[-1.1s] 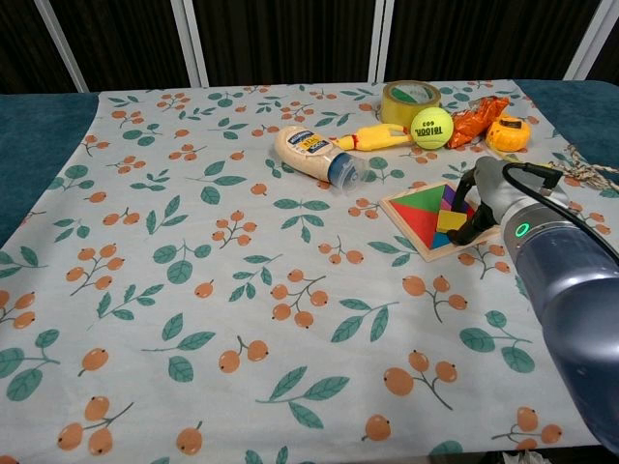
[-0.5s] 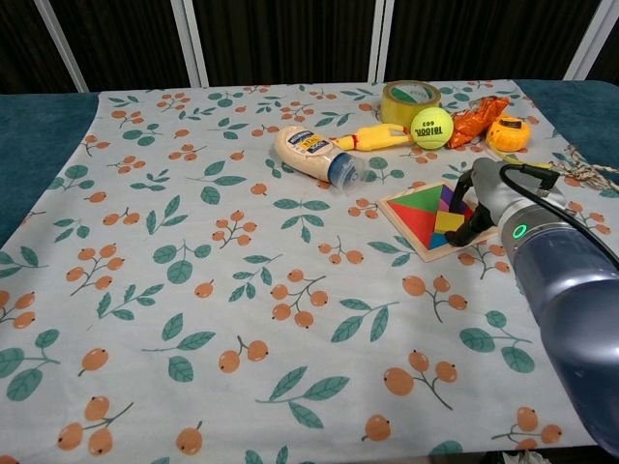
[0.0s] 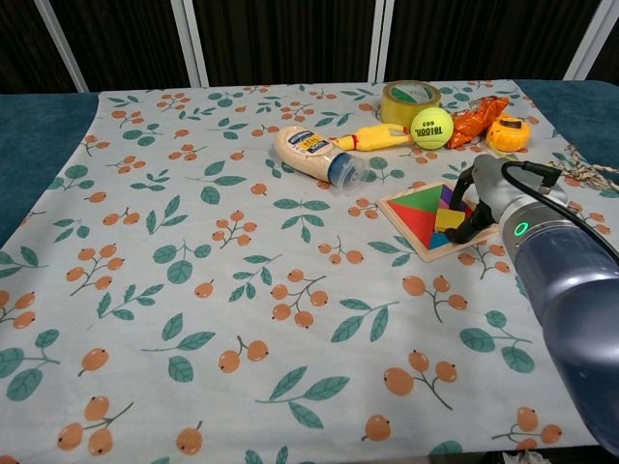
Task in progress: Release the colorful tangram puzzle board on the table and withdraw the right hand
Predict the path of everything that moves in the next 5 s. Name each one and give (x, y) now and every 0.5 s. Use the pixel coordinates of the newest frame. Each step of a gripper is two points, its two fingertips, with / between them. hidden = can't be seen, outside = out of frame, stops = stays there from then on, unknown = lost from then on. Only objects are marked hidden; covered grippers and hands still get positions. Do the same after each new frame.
black two-finger gripper: (448, 233)/(453, 210) (446, 234)/(451, 211) (445, 233)/(450, 210) (445, 233)/(447, 208) (438, 231)/(439, 205) (433, 234)/(434, 211) (433, 233)/(435, 214) (431, 224)/(434, 205) (461, 181)/(471, 88) outside outside

